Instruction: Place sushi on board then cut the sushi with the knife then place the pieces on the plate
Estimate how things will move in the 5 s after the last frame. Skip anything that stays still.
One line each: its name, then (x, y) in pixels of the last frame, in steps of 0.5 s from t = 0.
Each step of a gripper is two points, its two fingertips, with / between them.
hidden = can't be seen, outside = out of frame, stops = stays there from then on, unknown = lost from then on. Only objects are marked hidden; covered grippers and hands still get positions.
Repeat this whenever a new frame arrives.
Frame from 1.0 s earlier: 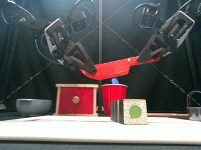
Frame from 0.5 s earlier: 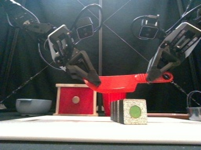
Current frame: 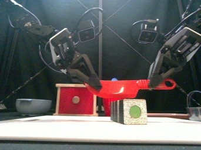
red plastic knife: (127, 88) (129, 89) (129, 93) (128, 101) (127, 108) (126, 98) (129, 83) (133, 88) (133, 96) (133, 107) (130, 108)
left gripper: (101, 89)/(99, 87) (102, 91)/(100, 89) (102, 94)/(100, 93) (101, 103)/(99, 101) (101, 110)/(99, 108) (101, 98)/(99, 96) (102, 83)/(100, 81) (104, 88)/(102, 87) (104, 97)/(102, 96) (103, 109)/(101, 107) (102, 110)/(100, 108)
right gripper: (151, 87)/(150, 88) (153, 89)/(152, 90) (153, 93)/(152, 94) (152, 102)/(151, 102) (150, 108)/(149, 109) (149, 98)/(148, 99) (154, 85)/(153, 86) (159, 89)/(158, 90) (161, 97)/(159, 98) (161, 108)/(159, 108) (157, 107)/(155, 108)

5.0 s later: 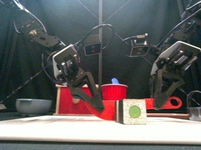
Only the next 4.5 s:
red plastic knife: (130, 108) (128, 89) (132, 83) (133, 87) (133, 95) (135, 105) (135, 100) (133, 79) (151, 73) (165, 73)
left gripper: (102, 111)/(100, 109) (101, 89)/(99, 87) (103, 84)/(101, 82) (104, 89)/(101, 88) (103, 97)/(101, 96) (101, 107)/(99, 105) (101, 103)/(99, 101) (100, 78)/(98, 78) (96, 63)/(96, 67) (93, 55)/(94, 64)
right gripper: (157, 108)/(155, 108) (154, 90)/(153, 91) (162, 83)/(160, 84) (164, 87)/(161, 88) (165, 94)/(162, 95) (168, 105)/(165, 105) (169, 100)/(166, 101) (164, 78)/(162, 79) (182, 69)/(179, 71) (198, 67)/(194, 68)

